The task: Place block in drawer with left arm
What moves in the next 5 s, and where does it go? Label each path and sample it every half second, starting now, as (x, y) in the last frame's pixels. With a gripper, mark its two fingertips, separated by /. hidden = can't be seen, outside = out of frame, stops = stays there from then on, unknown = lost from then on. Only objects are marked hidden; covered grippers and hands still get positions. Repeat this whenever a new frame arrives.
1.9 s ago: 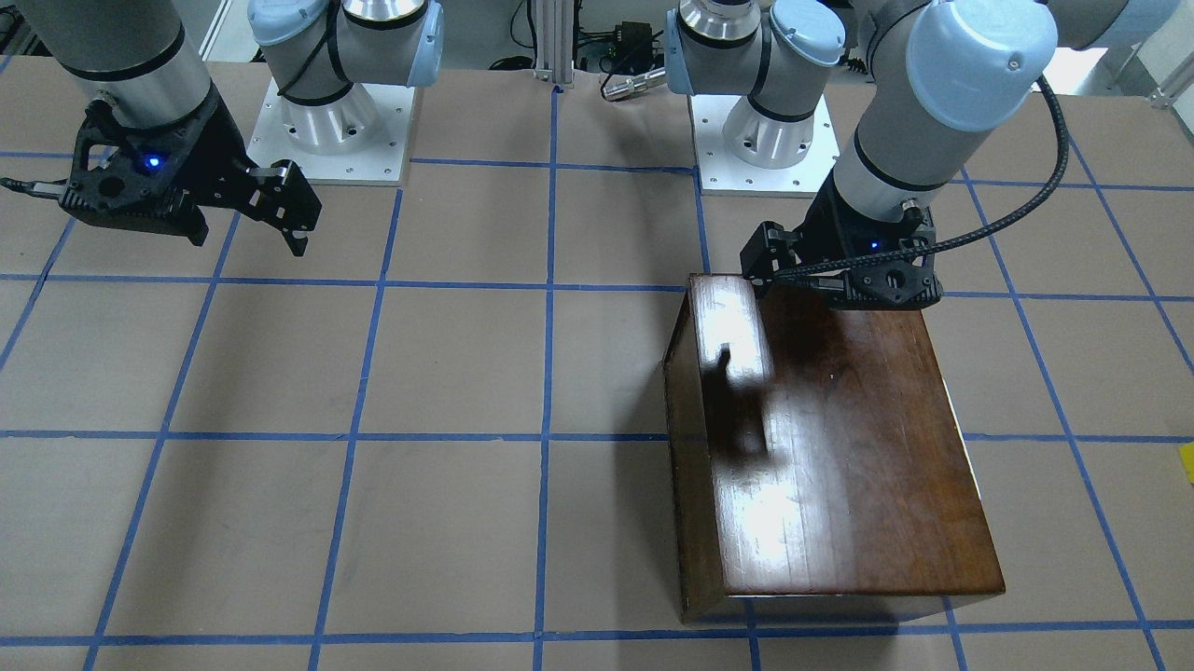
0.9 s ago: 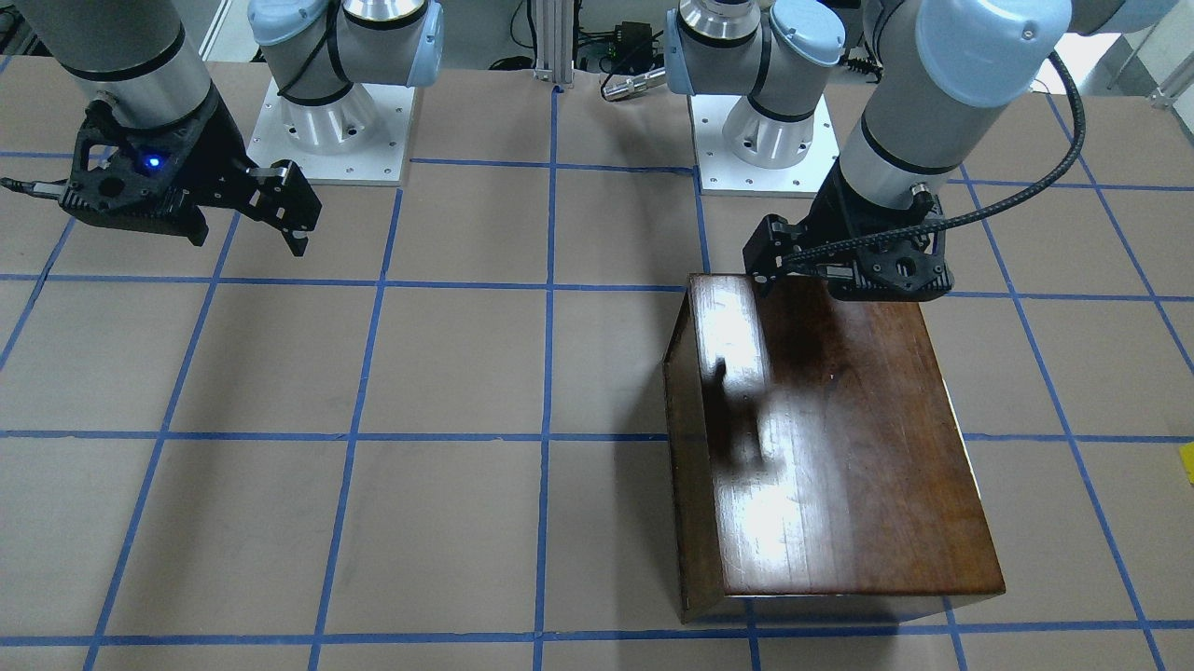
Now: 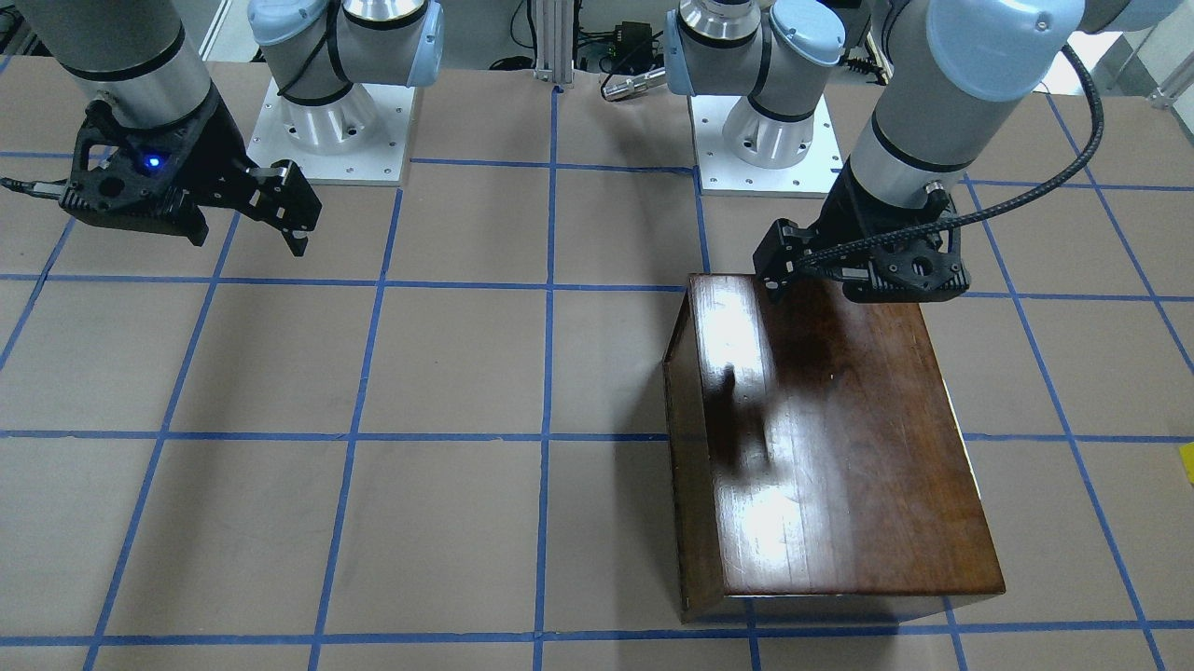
robot's left gripper: (858, 296)/(774, 298) (914, 314)/(829, 318) (1074, 349)/(985, 347) (1143, 409)/(1063, 400) (1094, 447)/(1027, 436) (1052, 460)/(993, 448) (1029, 466)/(973, 452) (1013, 467)/(959, 451) (1004, 467)/(951, 452) stops

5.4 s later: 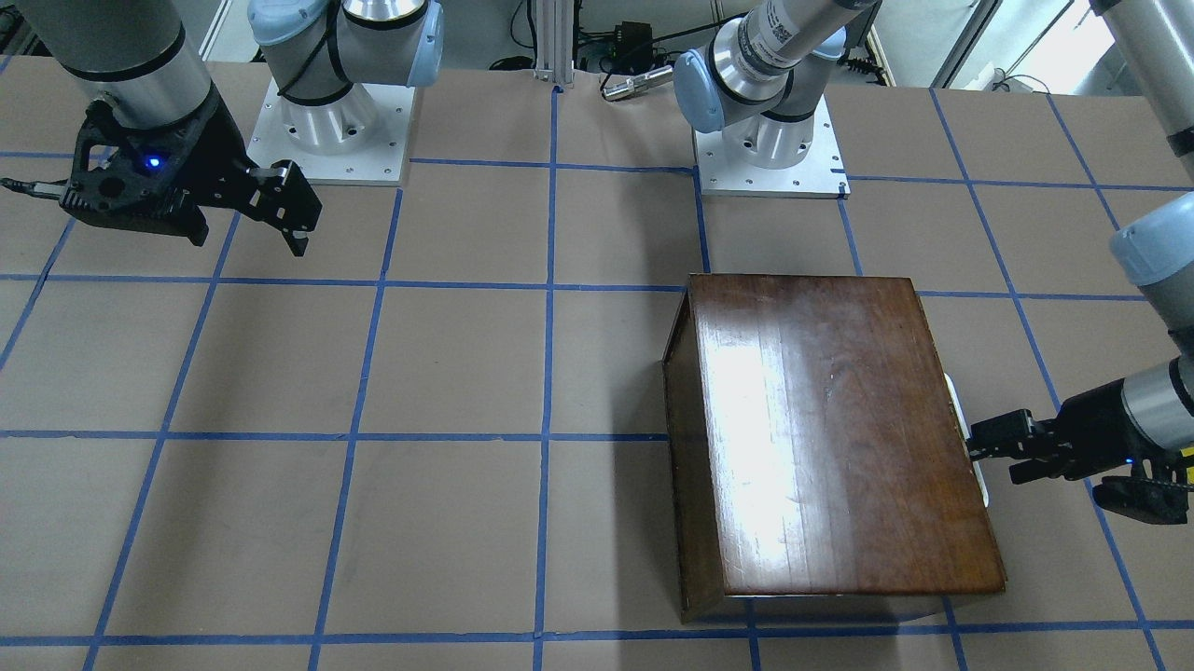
wooden drawer: (838, 447) (846, 447) (855, 447) (863, 447) (869, 447) (885, 447) (903, 447) (917, 447) (925, 447) (933, 447) (944, 447)
robot's left gripper: (1010, 475)/(956, 457) (1021, 480)/(964, 460) (1031, 485)/(974, 463) (1038, 485)/(980, 463) (1046, 484)/(990, 462) (1067, 486)/(1008, 463) (1079, 491)/(1019, 467) (1099, 499)/(1037, 473) (1112, 504)/(1048, 476) (1124, 506)/(1059, 477) (1135, 506)/(1069, 477)

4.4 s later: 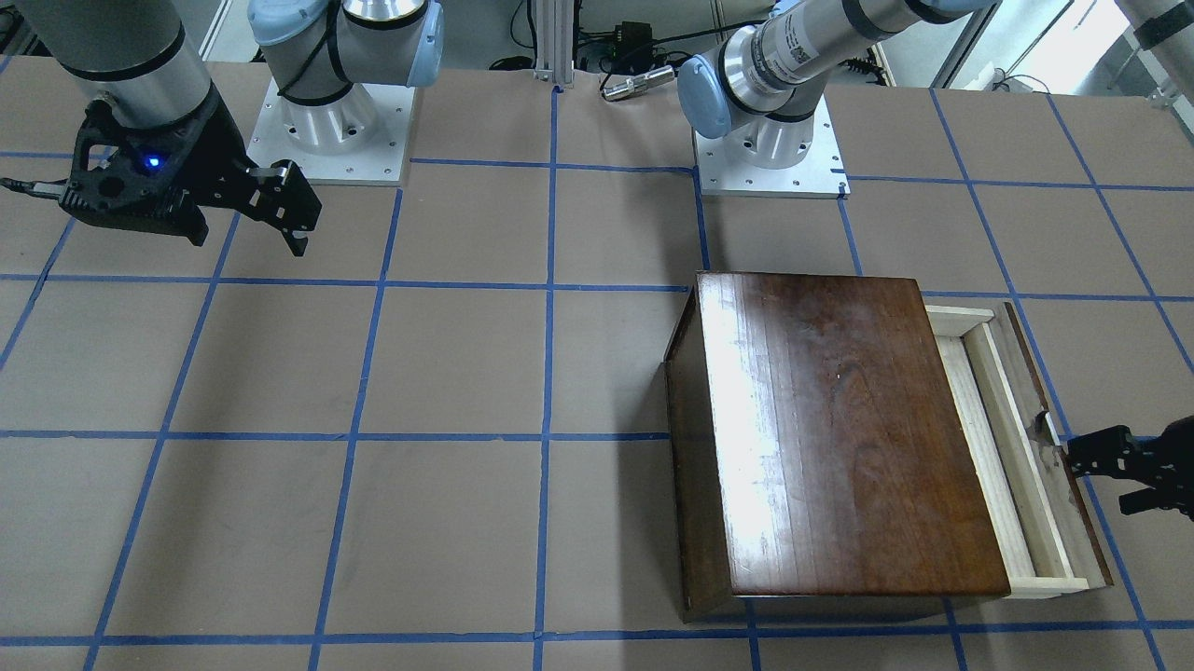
robot's left gripper: (1122, 505)/(1058, 477) (1133, 507)/(1067, 478) (1137, 495)/(1072, 467) (1176, 469)/(1107, 443) outside outside outside outside outside outside outside

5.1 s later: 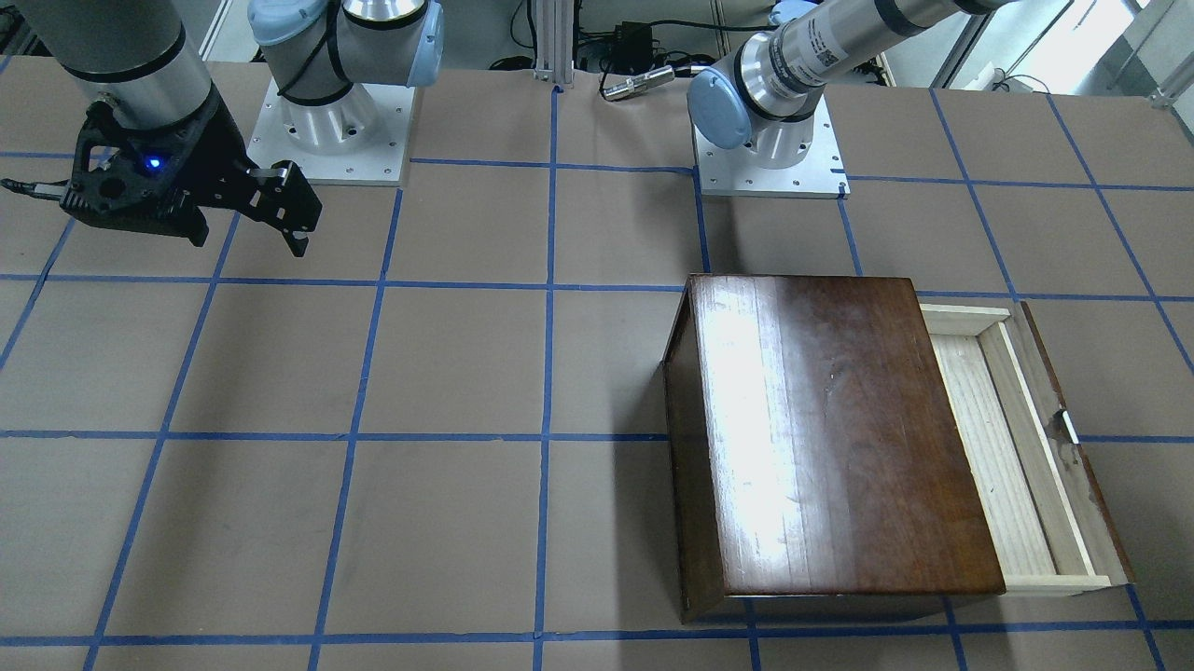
yellow block: hidden hidden (1117, 445) (1075, 450) (1033, 455) (996, 458) stops
robot's left gripper: outside outside (1136, 434)/(1087, 429) (1066, 433)/(1023, 430) (1021, 448)/(982, 445) (1003, 448)/(964, 445) (1053, 440)/(984, 439) (1083, 416)/(999, 416) (961, 400)/(867, 394) (856, 363)/(767, 357) (846, 325)/(761, 318)

